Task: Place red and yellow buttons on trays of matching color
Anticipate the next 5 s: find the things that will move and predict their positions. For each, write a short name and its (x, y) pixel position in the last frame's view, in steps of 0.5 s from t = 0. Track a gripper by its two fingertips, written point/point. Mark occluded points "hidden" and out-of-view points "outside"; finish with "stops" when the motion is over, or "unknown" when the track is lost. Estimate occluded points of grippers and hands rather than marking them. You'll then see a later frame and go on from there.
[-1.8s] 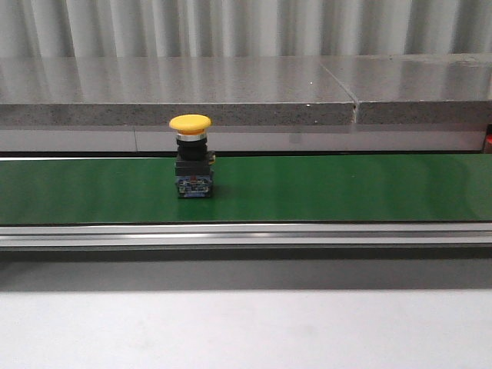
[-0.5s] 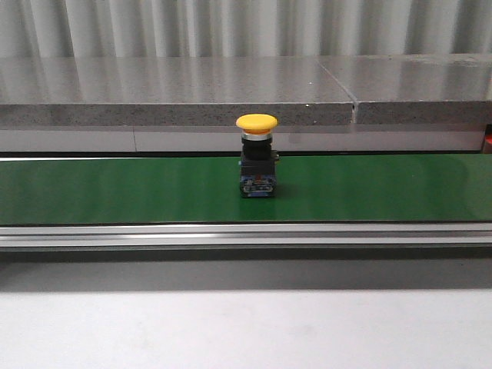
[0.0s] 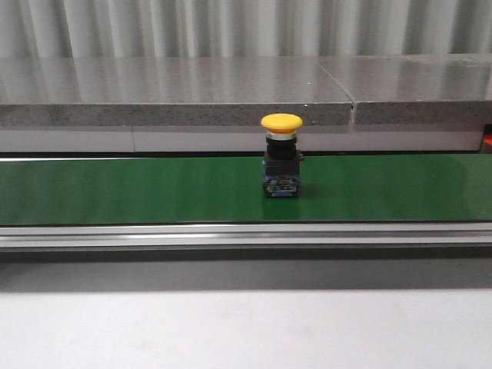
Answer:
yellow push button: (282, 155) (307, 155) (336, 155) (364, 155) (391, 154) hidden hidden hidden hidden hidden hidden
robot's right gripper: outside outside outside (459, 76)/outside (407, 123)/(457, 124) (391, 134)/(420, 134) (452, 85)/(484, 88) outside outside stops

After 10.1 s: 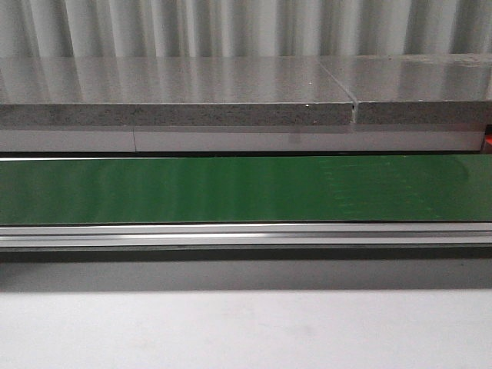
red push button: hidden hidden hidden hidden hidden hidden hidden (0, 163) (10, 161) (27, 158) (54, 158)

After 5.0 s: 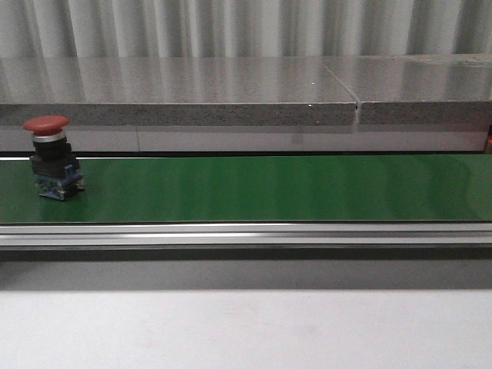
red push button: (54, 158) (79, 158) (105, 157) (131, 157) (158, 157) (185, 157) (210, 156) (235, 156) (261, 156) (289, 155) (315, 155)
yellow push button: hidden hidden hidden hidden hidden (0, 161) (6, 158) (23, 156) (48, 155) (75, 155) (100, 155)
robot's right gripper: outside outside outside outside outside outside outside outside outside (399, 8)/(449, 14) (340, 88)/(387, 90)

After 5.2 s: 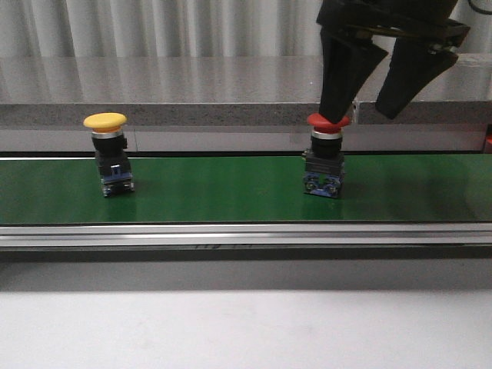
red push button: (326, 155) (351, 155) (379, 105) hidden hidden hidden hidden hidden hidden hidden hidden
yellow push button: (111, 155) (136, 155) (161, 154) (185, 154) (211, 154) (234, 153) (261, 153) (286, 152) (310, 152) (334, 152) (359, 151)
robot's right gripper: (335, 110)/(380, 110) (336, 132)/(361, 131) (365, 81)/(392, 82) outside outside outside outside outside outside outside outside

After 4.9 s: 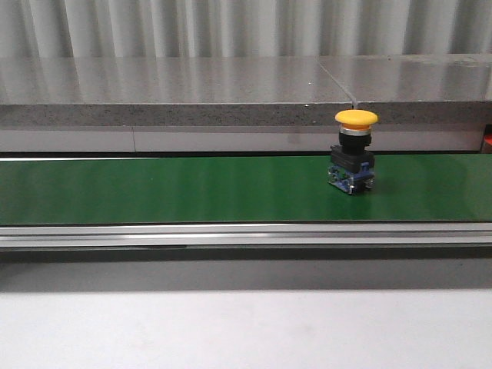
yellow push button: (354, 151) (379, 151) (404, 151) (426, 150) (443, 148) hidden hidden hidden hidden hidden hidden
robot's right gripper: outside outside (442, 44)/outside (415, 124)/(463, 124) (431, 129)/(458, 127) (475, 53)/outside outside outside stops

